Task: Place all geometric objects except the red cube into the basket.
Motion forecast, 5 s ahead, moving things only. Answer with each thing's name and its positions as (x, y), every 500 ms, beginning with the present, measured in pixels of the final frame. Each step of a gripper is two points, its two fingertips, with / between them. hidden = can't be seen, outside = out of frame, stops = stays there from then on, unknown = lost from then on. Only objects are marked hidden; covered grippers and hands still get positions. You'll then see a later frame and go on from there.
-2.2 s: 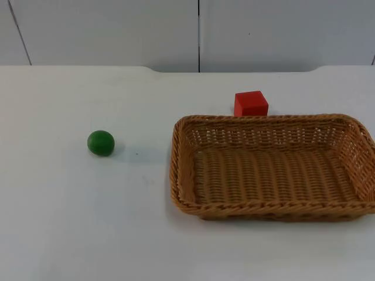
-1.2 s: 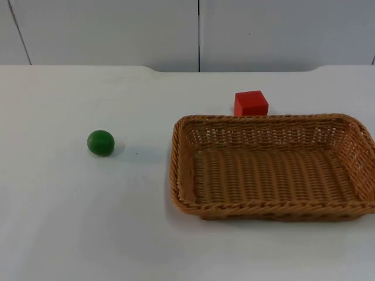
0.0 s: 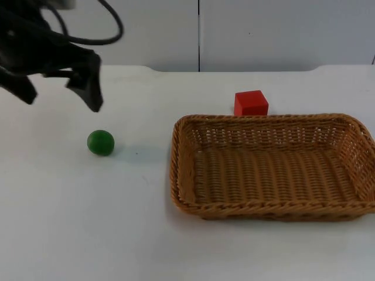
green ball: (101, 143) (101, 143) (100, 142) (79, 108) (60, 49) (179, 80) (224, 146) (222, 169) (223, 173) stops
left gripper: (31, 102)/(97, 111) (69, 128)/(126, 133) (77, 150)/(123, 153) (64, 115)/(95, 118) (45, 54)/(79, 62) (167, 83)/(195, 96) (213, 146)/(237, 162) (209, 155)/(257, 185) (192, 124)/(250, 156) (169, 94)/(231, 124) (108, 104)/(172, 127)

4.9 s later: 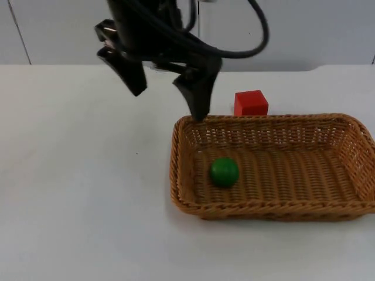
blue cube: hidden hidden hidden hidden hidden hidden hidden hidden hidden (366, 114) (327, 143)
left gripper: (137, 95)/(199, 120) (16, 131)/(73, 146) (0, 133)/(2, 145) (0, 145)/(4, 156) stops
right gripper: outside outside outside outside outside outside outside outside outside (362, 126)/(368, 106) (317, 147)/(342, 124)

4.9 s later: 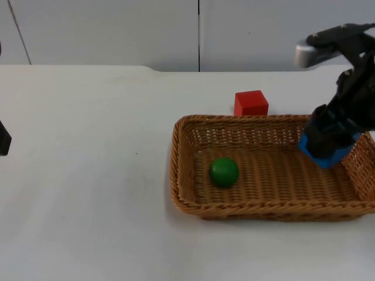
blue cube: (329, 140) (322, 151) (316, 161) (311, 169) stops
right gripper: (315, 155)/(340, 132) (326, 113)/(352, 89) (337, 71)/(365, 46) (346, 37)/(374, 12) outside outside outside outside outside outside outside

